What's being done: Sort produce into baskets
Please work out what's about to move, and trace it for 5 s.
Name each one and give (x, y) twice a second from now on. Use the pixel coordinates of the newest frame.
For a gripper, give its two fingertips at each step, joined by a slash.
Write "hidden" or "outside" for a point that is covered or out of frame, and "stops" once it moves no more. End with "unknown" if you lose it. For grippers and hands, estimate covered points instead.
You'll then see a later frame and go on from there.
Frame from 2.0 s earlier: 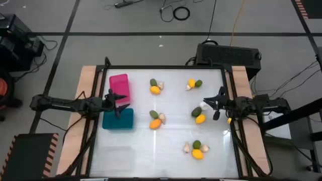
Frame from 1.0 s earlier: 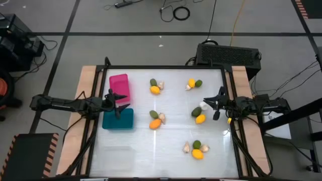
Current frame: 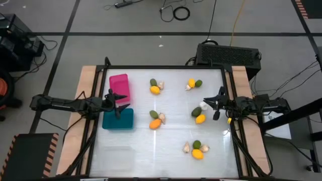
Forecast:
robot's left gripper: (128, 97)/(130, 105) (128, 97)/(130, 105) (128, 97)/(130, 104) (128, 94)/(129, 101) (130, 97)/(129, 106) (137, 96)/(137, 106) (137, 102)/(136, 112) (132, 101)/(132, 110) (123, 96)/(124, 105) stops
robot's right gripper: (203, 101)/(203, 99) (203, 100)/(203, 99) (206, 95)/(206, 94) (203, 98)/(203, 97) (189, 105)/(189, 104) (181, 111)/(181, 110) (199, 112)/(201, 105) (202, 106)/(204, 99) (207, 109)/(208, 102) (204, 109)/(205, 103) (207, 104)/(207, 103)

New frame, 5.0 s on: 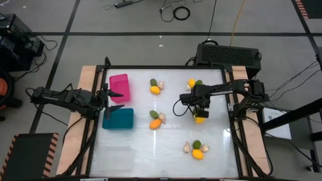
white garlic bulb: hidden hidden (130, 78) (127, 83) (124, 88) (121, 94) stops
robot's left gripper: (124, 96)/(125, 105) (123, 92)/(125, 101) (119, 85)/(123, 93) (119, 86)/(123, 94) (119, 86)/(123, 94) (119, 86)/(123, 94) (122, 90)/(124, 99) (123, 92)/(126, 100) (127, 94)/(129, 102) (131, 96)/(133, 105) (135, 99)/(136, 108)
robot's right gripper: (207, 104)/(207, 103) (175, 85)/(175, 85) (135, 82)/(135, 82) (122, 86)/(122, 85) (122, 88)/(123, 87) (123, 89)/(124, 87) (137, 88)/(138, 84) (160, 97)/(163, 92) (174, 130)/(175, 123) (186, 153)/(189, 147) (187, 153)/(190, 148)

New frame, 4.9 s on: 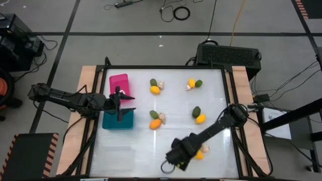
robot's left gripper: (135, 99)/(136, 108) (135, 99)/(136, 108) (135, 99)/(136, 108) (135, 99)/(136, 108) (135, 99)/(136, 108) (135, 99)/(136, 108) (135, 99)/(136, 108) (117, 75)/(124, 80) (99, 68)/(108, 70) stops
robot's right gripper: (187, 156)/(190, 151) (184, 151)/(188, 146) (183, 150)/(188, 144) (183, 152)/(189, 144) (185, 153)/(189, 146) (185, 147)/(187, 143) (169, 137)/(171, 133) (134, 113)/(136, 108) (124, 90)/(126, 87) (124, 91)/(125, 88) (123, 93)/(126, 88)

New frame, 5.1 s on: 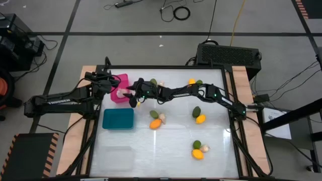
slender beige garlic bulb: (124, 91) (123, 82) stops
beige garlic bulb: (162, 118) (162, 118) (162, 118) hidden hidden hidden hidden hidden hidden hidden (133, 92)
robot's left gripper: (101, 68)/(110, 70) (109, 70)/(118, 74) (119, 74)/(125, 79) (118, 74)/(125, 80) (118, 74)/(125, 80) (119, 75)/(125, 80) (119, 75)/(125, 80) (119, 75)/(125, 80) (119, 75)/(126, 80) (119, 75)/(126, 80) (108, 69)/(116, 72)
robot's right gripper: (123, 94)/(126, 88) (138, 90)/(142, 84) (159, 87)/(164, 83) (163, 106)/(168, 101) (159, 113)/(166, 108) (159, 117)/(166, 111) (164, 119)/(172, 114) (166, 121)/(174, 117) (166, 120)/(172, 117) (161, 111)/(165, 108) (130, 93)/(133, 90)

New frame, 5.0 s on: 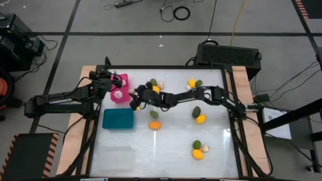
beige garlic bulb: (132, 92) (122, 89) hidden hidden hidden hidden hidden hidden hidden hidden hidden
robot's left gripper: (107, 68)/(115, 71) (104, 68)/(113, 70) (107, 69)/(115, 72) (114, 73)/(122, 77) (128, 81)/(134, 86) (136, 86)/(140, 92) (137, 88)/(141, 95) (137, 89)/(141, 97) (137, 94)/(140, 102) stops
robot's right gripper: (130, 93)/(132, 90) (118, 91)/(121, 87) (120, 90)/(125, 84) (146, 95)/(151, 88) (166, 102)/(171, 94) (175, 135)/(180, 126) (182, 151)/(187, 141) (171, 124)/(176, 115) (175, 105)/(179, 97) (180, 92)/(186, 86) (182, 86)/(189, 85)

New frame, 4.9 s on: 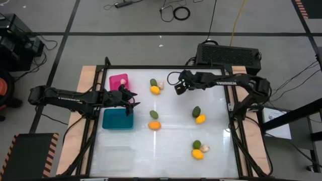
robot's left gripper: (137, 95)/(140, 103) (137, 94)/(140, 102) (137, 95)/(140, 102) (137, 94)/(140, 102) (137, 94)/(140, 102) (121, 77)/(128, 83) (103, 68)/(111, 71) (101, 69)/(110, 71) (106, 71)/(114, 74) (121, 81)/(127, 86) (127, 90)/(131, 97)
robot's right gripper: (180, 87)/(187, 84) (185, 88)/(192, 87) (184, 88)/(192, 90) (185, 88)/(192, 89) (186, 87)/(189, 88) (159, 88)/(162, 88) (129, 91)/(131, 89) (123, 91)/(126, 89) (123, 91)/(128, 88) (147, 82)/(153, 78) (164, 82)/(169, 77)

